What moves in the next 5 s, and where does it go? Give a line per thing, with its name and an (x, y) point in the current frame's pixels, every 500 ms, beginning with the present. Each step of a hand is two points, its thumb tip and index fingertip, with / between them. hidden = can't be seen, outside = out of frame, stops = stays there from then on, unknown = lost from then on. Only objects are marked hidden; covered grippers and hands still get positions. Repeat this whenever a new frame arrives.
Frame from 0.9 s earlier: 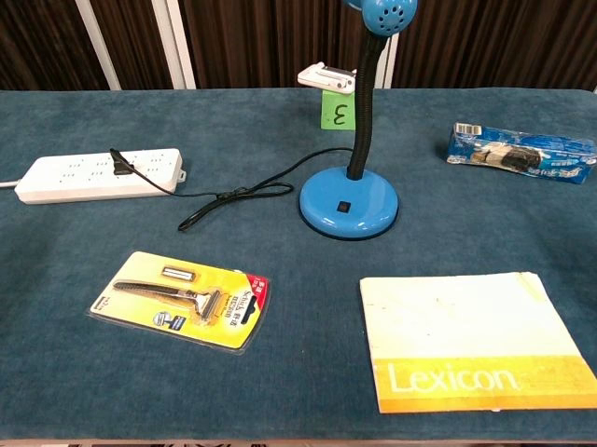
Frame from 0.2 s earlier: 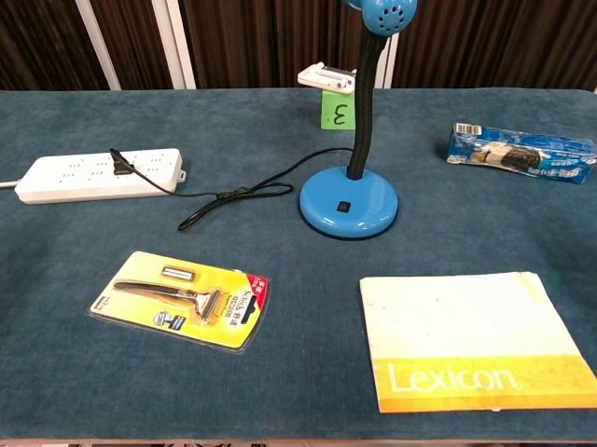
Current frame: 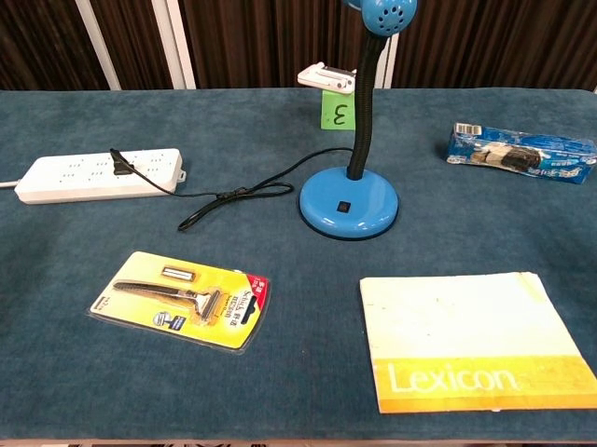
five-fingered robot hand: outside outside (521, 219)/(475, 122) (436, 241)/(399, 158) (395, 255)/(364, 178) (381, 265)/(353, 190) (375, 272)/(346, 202) (372, 276)/(342, 208) (373, 277)/(341, 209) (372, 275)/(339, 211) (379, 261)/(345, 195)

